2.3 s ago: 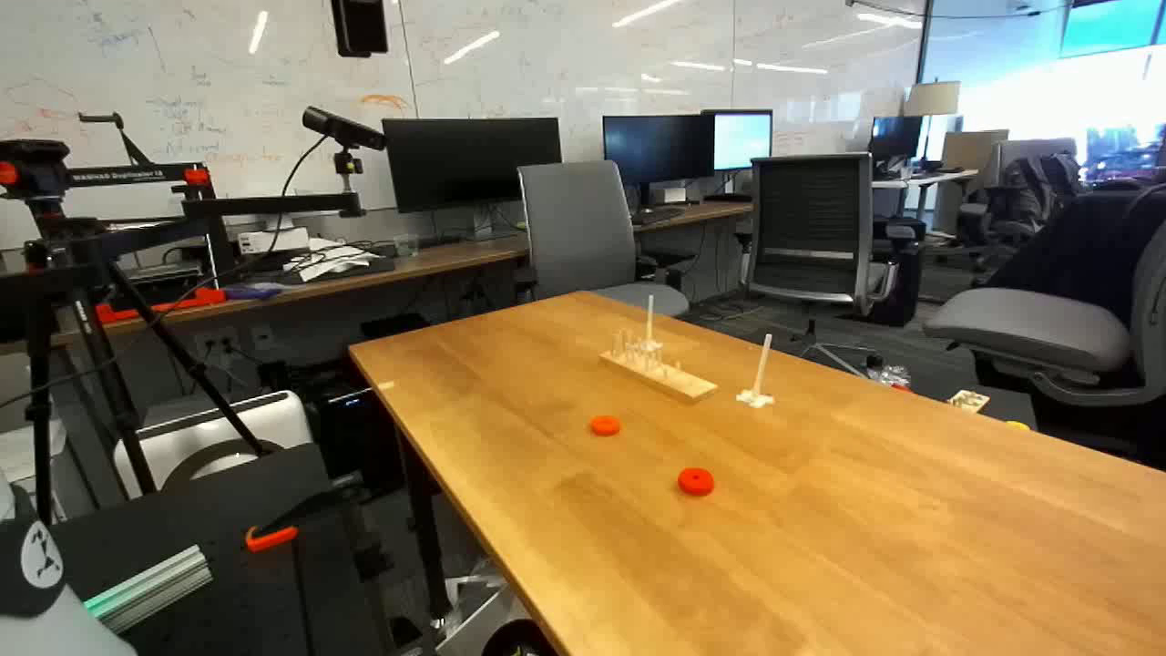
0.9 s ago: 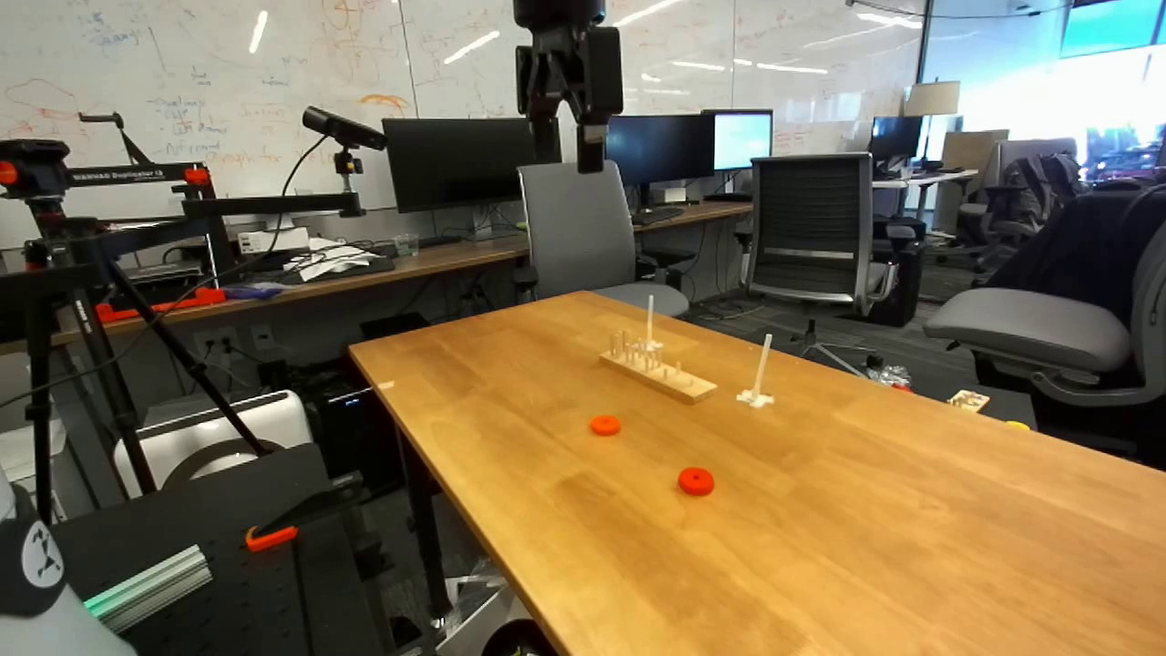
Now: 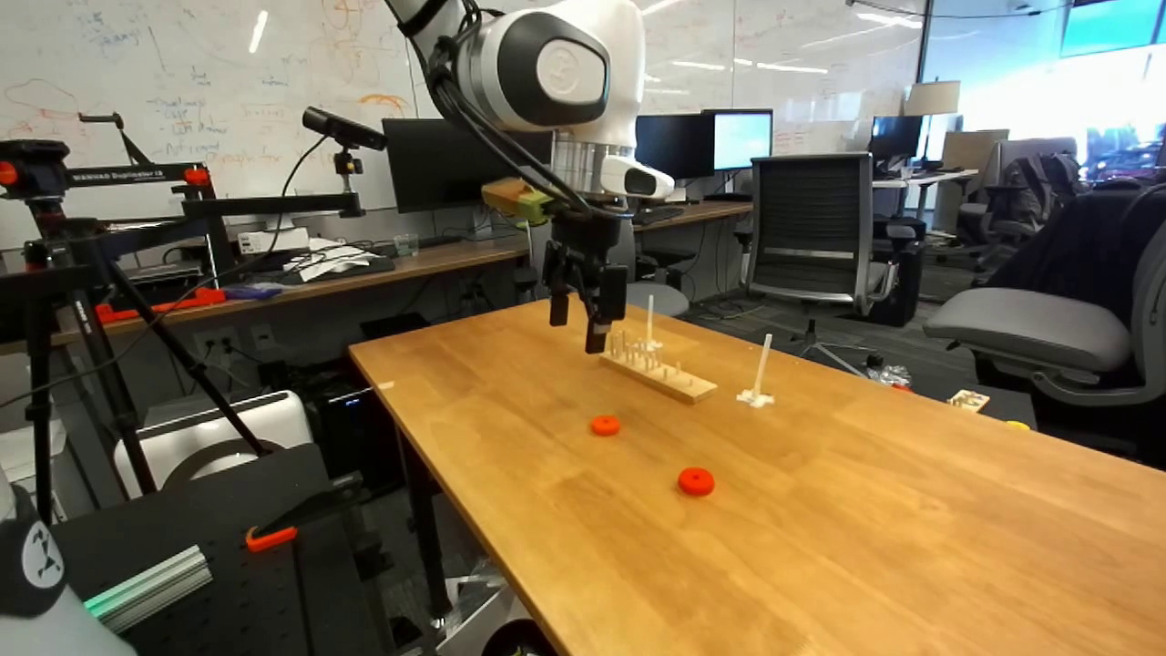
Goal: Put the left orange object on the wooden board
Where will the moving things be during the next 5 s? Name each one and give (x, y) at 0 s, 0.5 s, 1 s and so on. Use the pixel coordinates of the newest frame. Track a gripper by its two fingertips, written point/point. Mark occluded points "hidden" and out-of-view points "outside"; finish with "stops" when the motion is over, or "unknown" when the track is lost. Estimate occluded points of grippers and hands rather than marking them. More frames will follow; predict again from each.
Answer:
orange ring disc: (605, 425) (605, 425) (605, 425) (605, 425) (605, 425) (605, 425) (605, 425) (608, 426) (626, 414) (666, 360) (677, 335)
gripper: (594, 352)/(559, 327) (623, 374)/(587, 354) (632, 411)/(598, 390) (625, 428)/(594, 404) (620, 428)/(590, 403) (618, 437)/(592, 413) (622, 443)/(593, 416) (617, 437)/(603, 423) (626, 432)/(613, 419) (682, 365)/(667, 355) (687, 335)/(672, 325)

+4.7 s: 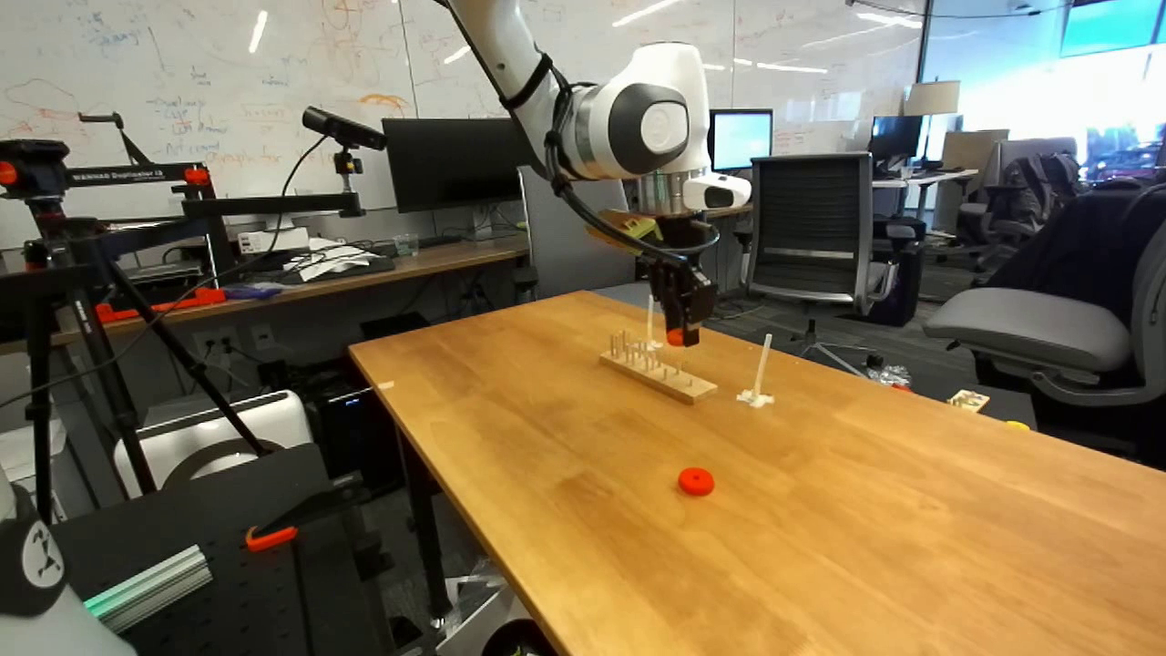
orange ring disc: (681, 337) (675, 334) (670, 345) (665, 358) (666, 362) (666, 366) (667, 368) (667, 363) (667, 363) (667, 365) (663, 377)
gripper: (691, 346)/(675, 336) (684, 340)/(669, 330) (678, 359)/(664, 349) (673, 366)/(659, 355) (674, 372)/(661, 360) (674, 377)/(661, 365) (673, 376)/(661, 364) (674, 372)/(662, 360) (675, 371)/(662, 359) (675, 374)/(662, 362) (670, 386)/(658, 373)

